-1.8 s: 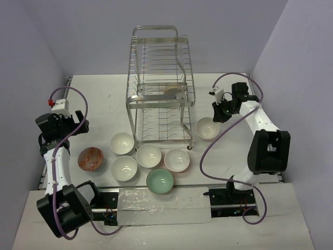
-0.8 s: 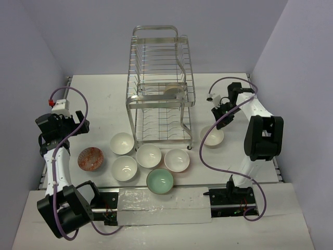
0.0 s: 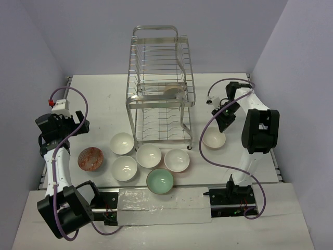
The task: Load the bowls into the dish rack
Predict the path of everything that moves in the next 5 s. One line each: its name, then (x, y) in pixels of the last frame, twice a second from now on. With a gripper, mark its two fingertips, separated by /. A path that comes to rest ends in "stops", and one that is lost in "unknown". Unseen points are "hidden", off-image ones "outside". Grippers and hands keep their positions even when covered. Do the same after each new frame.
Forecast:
white bowl: (214, 137) (214, 137) (214, 137) (213, 138) (213, 139) (213, 137) (208, 127) (207, 113) (200, 109) (194, 103) (189, 98)
robot's right gripper: (221, 132)/(223, 130) (223, 132)/(225, 131) (221, 133)/(223, 131) (219, 134)/(221, 133) (219, 135)/(220, 134) (219, 134)/(219, 133) (214, 122)/(215, 121) (214, 108)/(215, 107) (207, 104)/(208, 104) (201, 96)/(203, 96) (199, 96)/(201, 95)

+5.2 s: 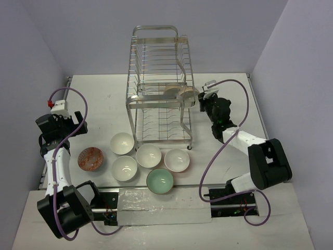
white bowl: (188, 97) (183, 98) (178, 101) (175, 101) (174, 101) stops
robot's right gripper: (199, 94)/(200, 94) (193, 97)/(195, 97) (191, 99)/(192, 99) (187, 97)/(189, 97) (185, 96)/(187, 95) (183, 96)/(184, 95) stops

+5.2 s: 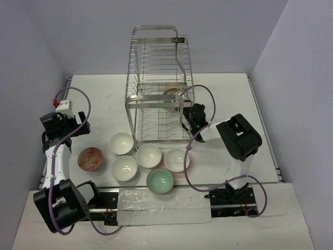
robot's left gripper: (71, 127)/(89, 124) (71, 127)/(89, 124) (72, 126)/(89, 124) (71, 126)/(89, 124) (71, 126)/(89, 124) (72, 125)/(90, 124) (77, 130)/(94, 132) (88, 128)/(102, 132) (99, 136)/(107, 139) (105, 136)/(112, 138) (107, 140)/(112, 142)
robot's right gripper: (181, 97)/(182, 96) (179, 99)/(183, 97) (178, 100)/(183, 96) (178, 103)/(183, 98) (180, 109)/(185, 104) (194, 116)/(201, 110) (204, 133)/(211, 127) (207, 136)/(215, 132) (208, 137)/(217, 133) stops

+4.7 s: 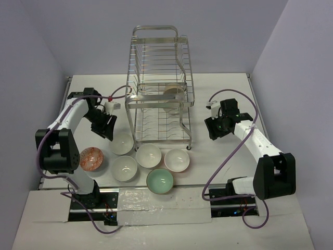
white bowl: (121, 144) (121, 144) (121, 144) (121, 144) (121, 144) (121, 144) (122, 145) (122, 146) (122, 146) (122, 143) (121, 136)
robot's left gripper: (106, 138)/(113, 140) (107, 141)/(112, 142) (109, 140)/(112, 141) (109, 143)/(111, 143) (110, 143)/(112, 143) (110, 143)/(112, 144) (111, 144)/(114, 145) (112, 145)/(113, 145) (112, 145)/(113, 145) (111, 140)/(112, 140) (111, 136)/(112, 136)
robot's right gripper: (210, 137)/(219, 133) (210, 138)/(219, 134) (210, 138)/(220, 134) (212, 140)/(221, 135) (212, 140)/(222, 136) (213, 141)/(224, 136) stops

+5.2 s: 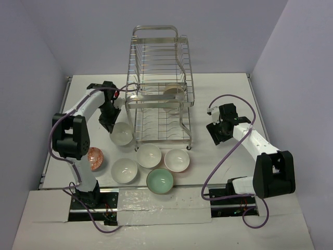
white bowl: (121, 134) (120, 126) (120, 114) (120, 102) (124, 97) (129, 92) (134, 89) (139, 87) (143, 86) (145, 85) (149, 86)
robot's left gripper: (111, 132)/(112, 132) (109, 125)/(109, 125) (110, 116)/(111, 116) (111, 103)/(111, 103) (111, 95)/(112, 94) (121, 93)/(121, 93) (122, 89)/(123, 89) (127, 87)/(128, 87) (133, 88)/(134, 88) (134, 85)/(135, 85) (137, 84)/(138, 84)
robot's right gripper: (215, 142)/(225, 137) (214, 144)/(225, 139) (215, 145)/(225, 141) (216, 147)/(227, 144) (217, 148)/(228, 145) stops

